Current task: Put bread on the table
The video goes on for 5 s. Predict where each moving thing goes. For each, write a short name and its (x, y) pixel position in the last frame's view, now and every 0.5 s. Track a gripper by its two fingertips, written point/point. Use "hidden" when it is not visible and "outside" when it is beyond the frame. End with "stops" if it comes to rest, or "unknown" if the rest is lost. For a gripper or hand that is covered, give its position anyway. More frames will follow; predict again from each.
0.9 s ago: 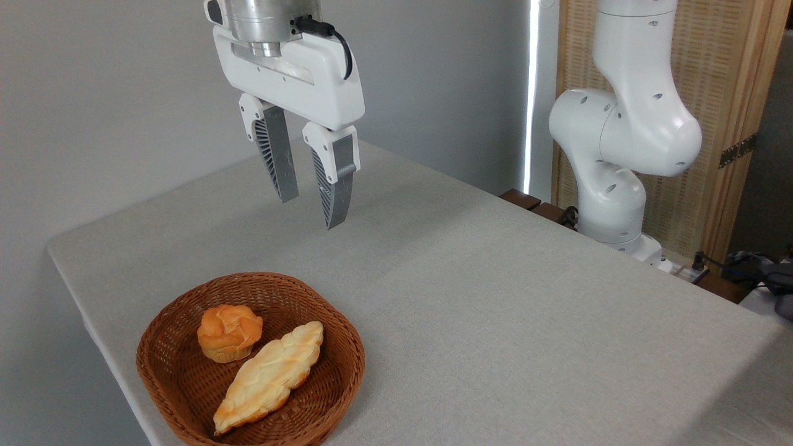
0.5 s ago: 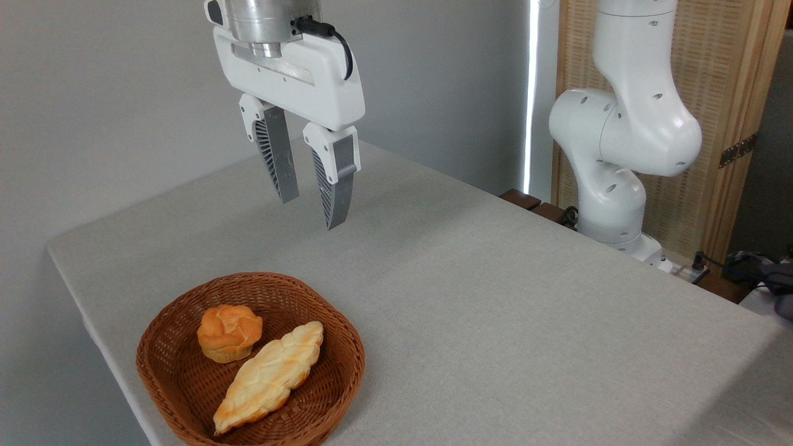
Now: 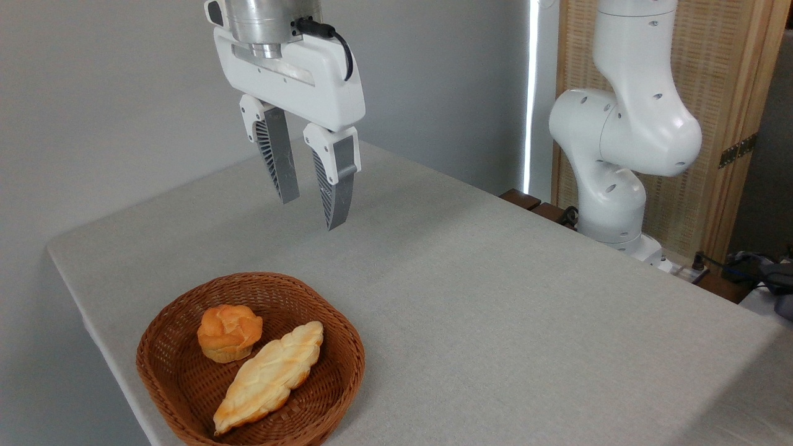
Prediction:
round orange bread bun: (229, 333) (229, 333) (229, 333) (229, 333) (228, 332) (229, 332) (230, 332) (228, 328) (288, 269) (343, 253) (354, 266)
robot gripper: (291, 201)/(336, 227) (266, 217)/(307, 245) (230, 252)/(256, 287) (227, 282)/(232, 320) (226, 301)/(227, 338) (226, 312)/(226, 343) (227, 317)/(227, 341) (226, 312)/(226, 334) (281, 255)/(289, 274) (336, 241)/(345, 258) (344, 238)/(357, 261)

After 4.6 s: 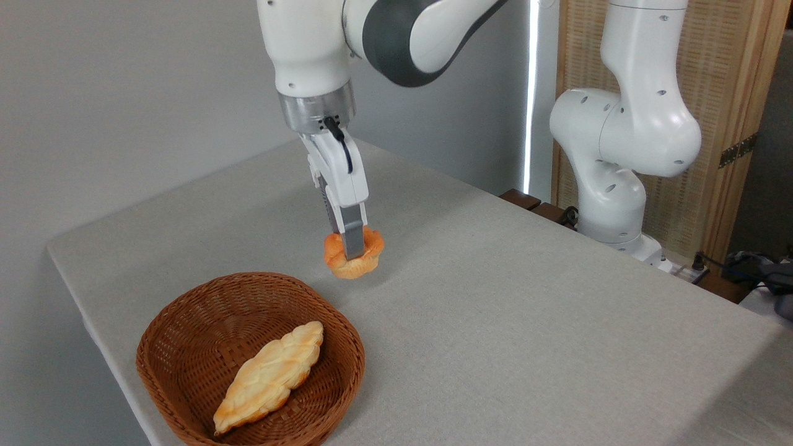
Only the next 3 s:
round orange bread bun: (353, 253) (354, 270) (354, 287) stops
robot gripper: (346, 240)/(356, 258) (344, 237)/(357, 262) (342, 234)/(359, 266) (322, 218)/(346, 250) (284, 193)/(320, 224) (271, 190)/(311, 219) (275, 191)/(315, 218)

